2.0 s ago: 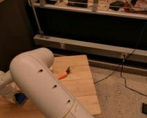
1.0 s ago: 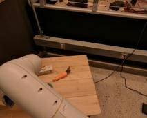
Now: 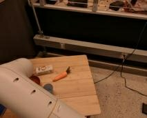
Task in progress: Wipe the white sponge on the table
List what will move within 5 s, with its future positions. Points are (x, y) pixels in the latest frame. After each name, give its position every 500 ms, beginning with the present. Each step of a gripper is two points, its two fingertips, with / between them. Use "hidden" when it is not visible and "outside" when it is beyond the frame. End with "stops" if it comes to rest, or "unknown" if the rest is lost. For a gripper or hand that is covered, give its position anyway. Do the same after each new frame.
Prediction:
blue and white sponge: (1, 110) (0, 112) (1, 115) (3, 117) (8, 117) (17, 117) (25, 114) (28, 106) (25, 99) (17, 96) (7, 97)
robot's right gripper: outside outside outside outside outside outside/(16, 115) (19, 116)/(24, 107) (21, 108)/(27, 100) (18, 101)/(23, 94) (9, 100)/(14, 92) outside/(3, 94)

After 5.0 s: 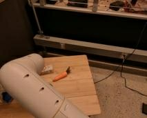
blue and white sponge: (7, 97) (1, 101) (1, 105) (1, 109) (2, 113) (9, 116) (20, 115) (23, 108) (24, 103) (22, 99) (20, 97)
robot's right gripper: outside/(3, 94) outside outside outside outside outside outside/(18, 111) (17, 112)/(22, 103) (15, 107)/(20, 99) (15, 103)/(20, 95) (11, 99)/(16, 91)

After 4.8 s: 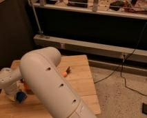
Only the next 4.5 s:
blue and white sponge: (21, 97) (17, 96) (12, 97) (6, 102) (2, 108) (2, 112) (2, 116) (7, 117) (16, 116) (23, 113)
robot's right gripper: (13, 100)/(18, 93) (9, 98)/(14, 91) (2, 101)/(7, 93) outside outside outside outside outside outside/(11, 115) (13, 117)/(19, 108)

